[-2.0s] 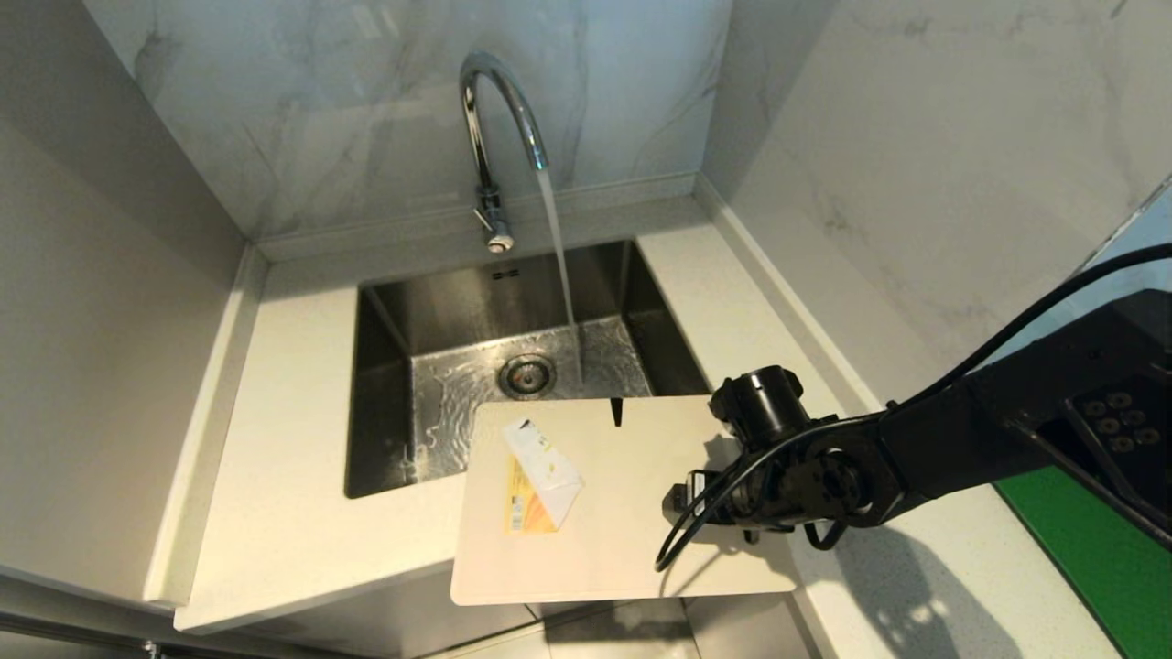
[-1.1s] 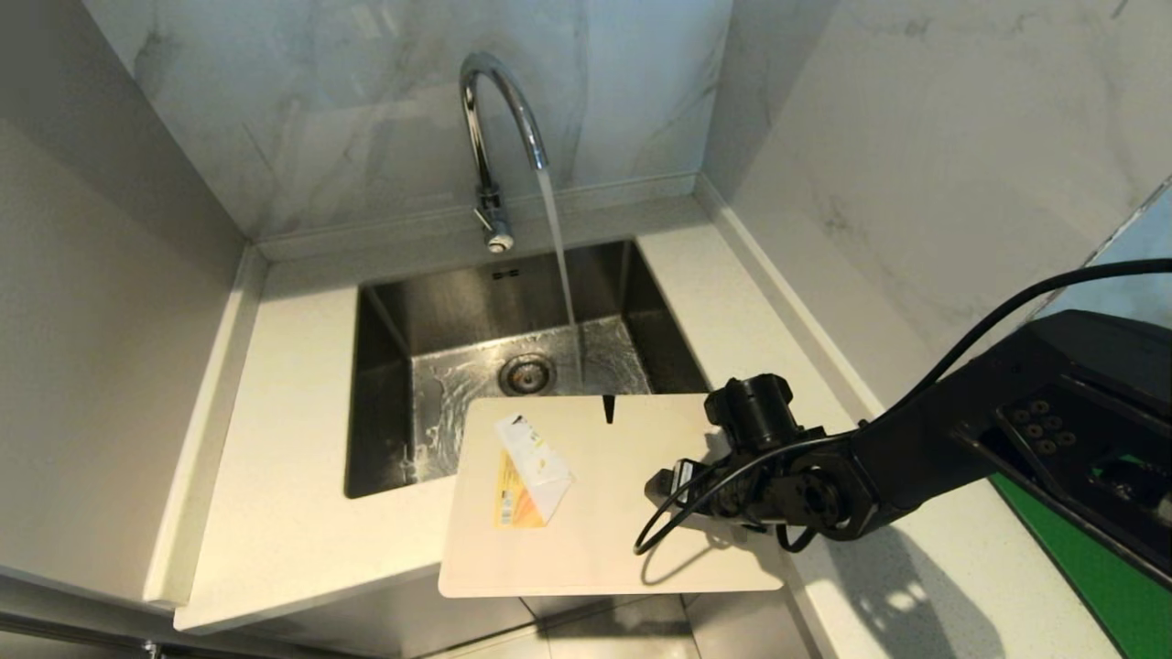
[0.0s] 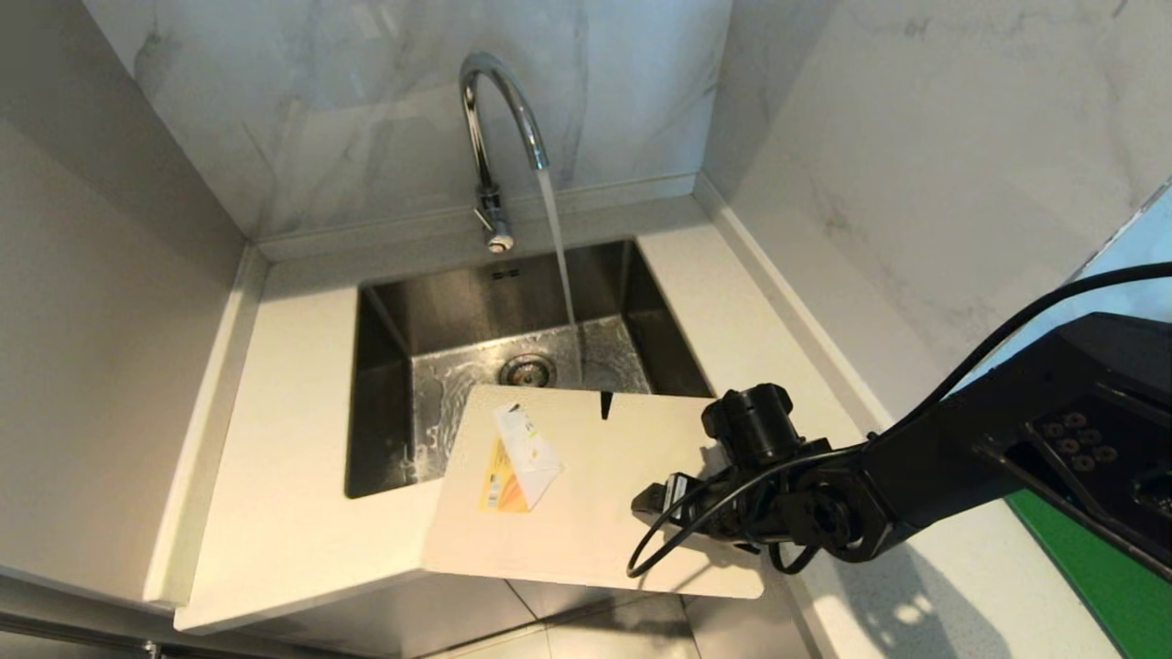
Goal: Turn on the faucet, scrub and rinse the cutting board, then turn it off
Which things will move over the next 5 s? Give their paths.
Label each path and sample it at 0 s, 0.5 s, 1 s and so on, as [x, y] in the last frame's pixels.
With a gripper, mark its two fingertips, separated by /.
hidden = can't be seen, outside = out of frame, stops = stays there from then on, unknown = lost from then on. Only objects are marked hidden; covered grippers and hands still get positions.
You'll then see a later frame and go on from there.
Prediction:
robot's right gripper: [636, 505]/[708, 530] [621, 528]/[697, 551] [612, 554]/[692, 575] [619, 534]/[698, 552] [634, 520]/[714, 540] [673, 523]/[761, 545] [704, 537]/[797, 563] [700, 549]/[790, 574] [697, 557]/[786, 581] [697, 564]/[786, 587] [689, 560]/[775, 583]

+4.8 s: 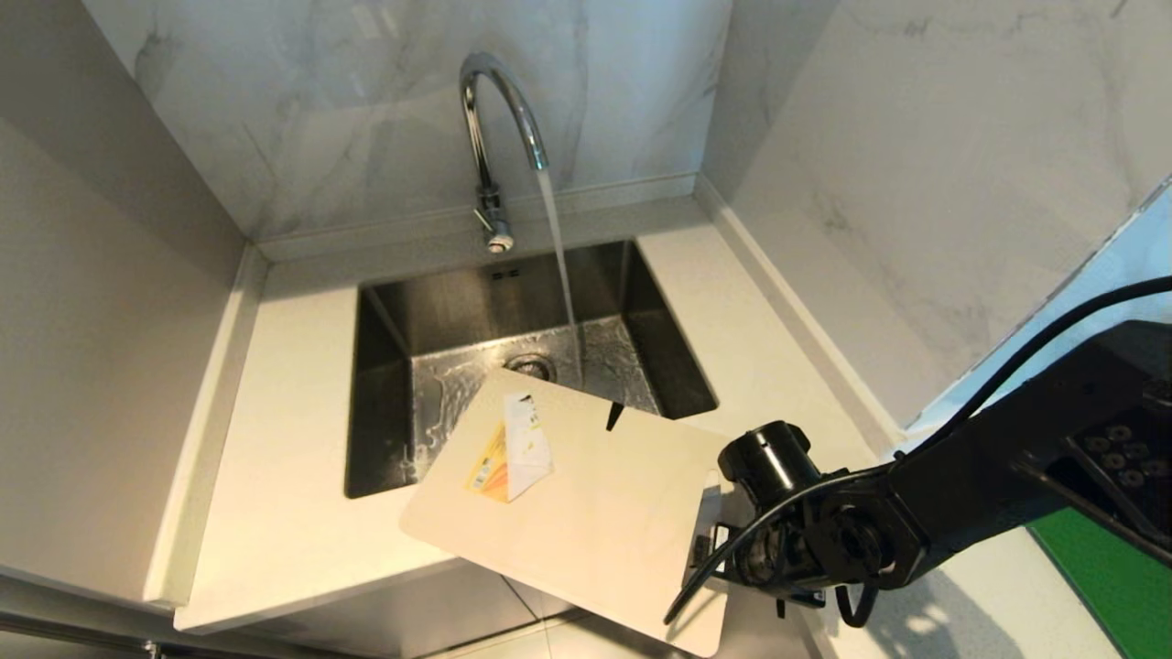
beige cutting board: [582, 507] [580, 507] [577, 507] [574, 507] [569, 504] [575, 511] [575, 522] [575, 522] [584, 514] [600, 497] [612, 467]
robot's right gripper: [692, 560]/[779, 583] [685, 562]/[770, 584] [682, 565]/[765, 586] [677, 567]/[759, 588] [669, 564]/[749, 588] [687, 573]/[735, 587] [699, 571]/[719, 577] [703, 546]/[718, 551] [717, 508]/[731, 514] [732, 478]/[745, 485] [730, 431]/[741, 437]

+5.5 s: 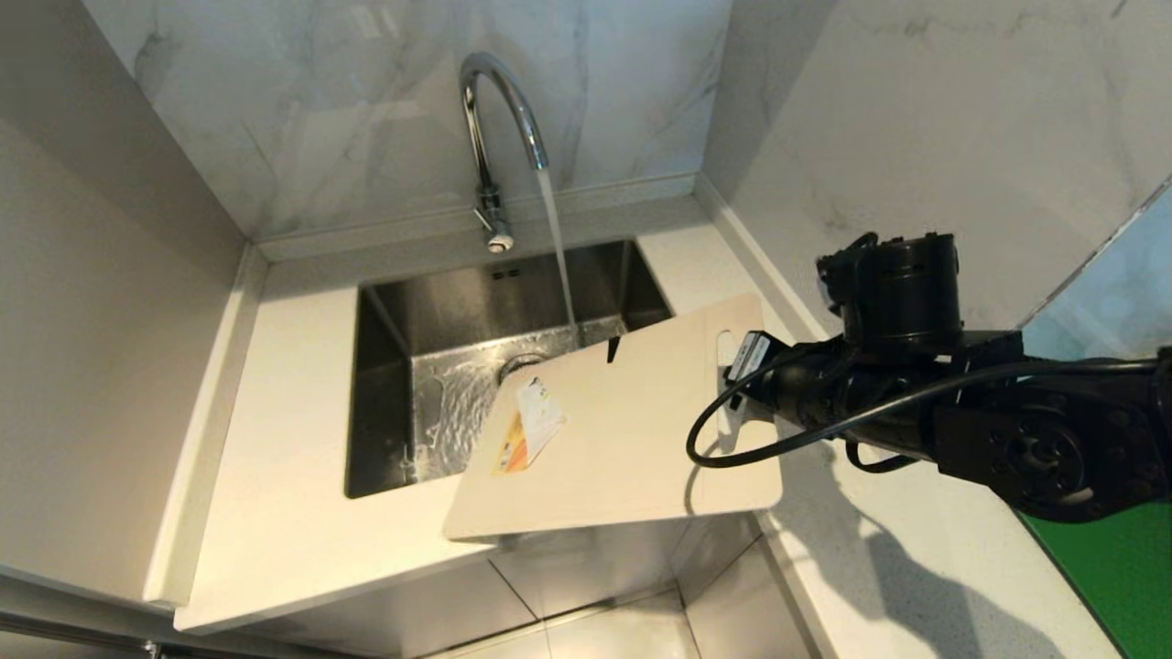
beige cutting board: [632, 425] [642, 403] [652, 381] [662, 352] [668, 320] [667, 306] [667, 315] [670, 317] [673, 318] [654, 309] [624, 316]
robot's right gripper: [732, 373]/[741, 378] [737, 320]/[745, 325] [741, 310]/[748, 315] [749, 268]/[754, 272] [759, 236]/[763, 241] [758, 233]/[761, 238] [757, 239]/[760, 244] [758, 240]/[762, 246] [759, 241]/[763, 246] [731, 242]/[734, 247] [699, 241]/[701, 247]

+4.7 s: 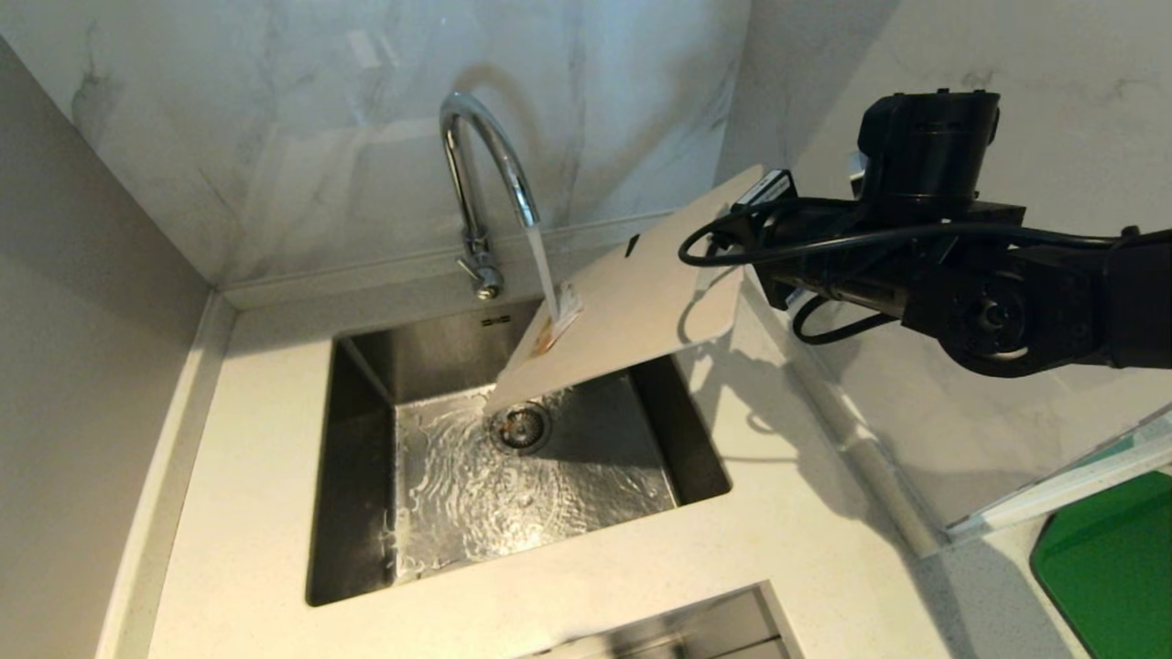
beige cutting board: [635, 302] [615, 326] [612, 329] [622, 336] [660, 355] [713, 379] [726, 375] [731, 369] [721, 366] [704, 363] [699, 373]
yellow and green sponge: hidden hidden hidden hidden hidden hidden hidden [33, 535] [170, 453] [376, 330] [545, 316]
robot's left gripper: outside outside outside outside outside outside outside [25, 566]/[27, 567] [202, 379]/[203, 379] [399, 308]/[401, 308] [568, 297]/[570, 296]
robot's right gripper: [715, 230]/[718, 236] [688, 257]/[691, 262] [681, 264]/[684, 269] [681, 265]/[684, 271] [720, 278]/[724, 284] [782, 300]/[787, 307] [797, 290]/[802, 297] [799, 282]/[805, 290] [790, 256]/[795, 265] [779, 256]/[783, 265] [780, 268]/[784, 278]

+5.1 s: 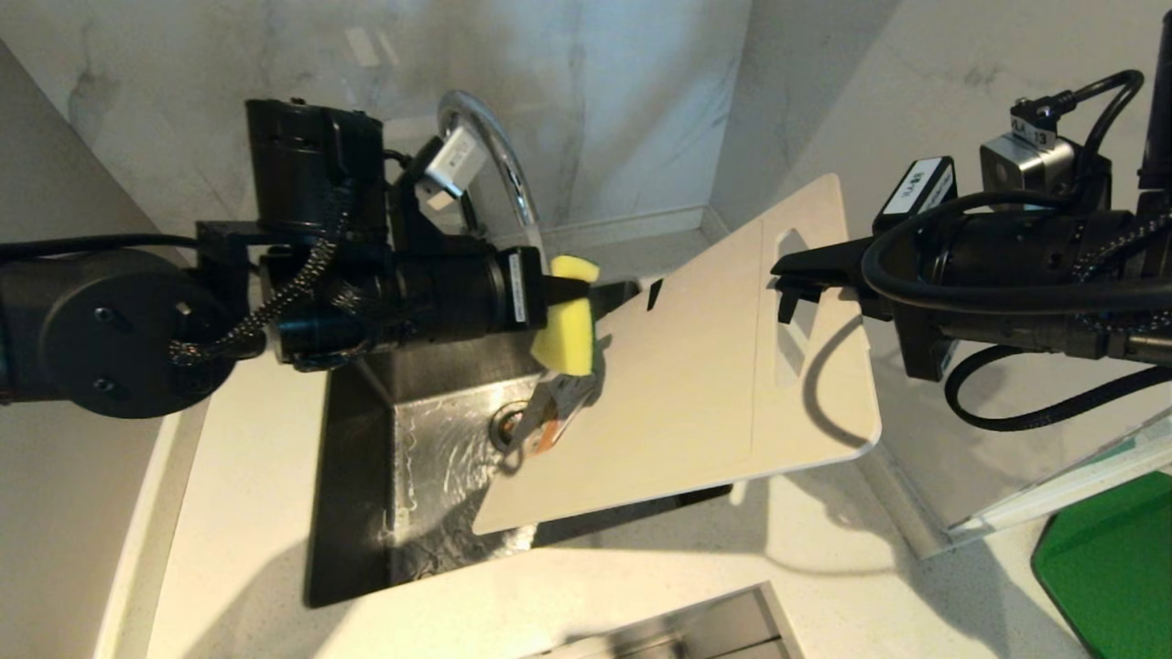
beige cutting board: [698, 375] [699, 375] [729, 377] [719, 371] [710, 384] [710, 377] [715, 360] [719, 358] [708, 348] [682, 332] [657, 316]
yellow and green sponge: [566, 317] [619, 339] [617, 416] [564, 448] [560, 313] [649, 246] [689, 307] [626, 383] [564, 403] [501, 372] [439, 342]
robot's left gripper: [583, 303]/[585, 302] [640, 330]/[642, 330] [633, 407]/[636, 408] [571, 444]/[573, 444] [578, 304]/[580, 304] [685, 242]/[688, 242] [717, 300]/[720, 300] [667, 380]/[669, 380] [555, 427]/[557, 427] [501, 403]/[503, 403] [457, 329]/[459, 329]
robot's right gripper: [780, 268]/[784, 277] [773, 262]/[776, 271] [775, 250]/[779, 263] [774, 245]/[779, 258] [766, 269]/[771, 282] [764, 264]/[769, 277] [760, 234]/[764, 250] [761, 231]/[765, 249] [761, 232]/[766, 250] [757, 235]/[761, 252] [722, 169]/[724, 187]

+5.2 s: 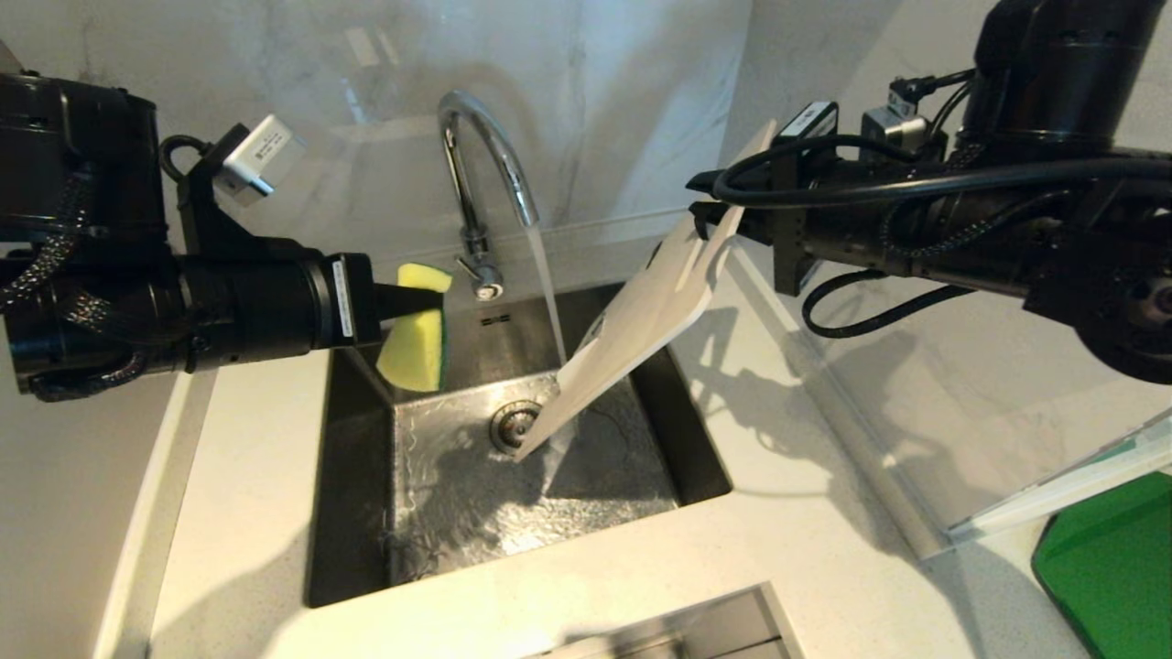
beige cutting board: [646, 309] [605, 315] [589, 321] [589, 322] [619, 310] [659, 317] [708, 344] [734, 352] [746, 373] [757, 418] [767, 472]
yellow and green sponge: [414, 329] [378, 318] [355, 326] [338, 333] [332, 333] [329, 335] [341, 336] [347, 335] [345, 330] stops
robot's left gripper: [442, 313]/[444, 312] [409, 299]/[411, 299] [384, 302]/[386, 301] [370, 315]/[372, 315] [360, 310]/[362, 310] [363, 314]/[365, 313] [375, 315]/[376, 315] [380, 316]/[382, 315] [378, 306]/[380, 306] stops
robot's right gripper: [697, 186]/[700, 202] [656, 201]/[659, 214] [636, 210]/[638, 222] [635, 211]/[637, 223] [660, 180]/[663, 195] [707, 188]/[712, 205] [760, 229]/[767, 245] [780, 220]/[787, 237] [792, 233]/[799, 249] [816, 319]/[824, 333] [850, 428]/[857, 436]

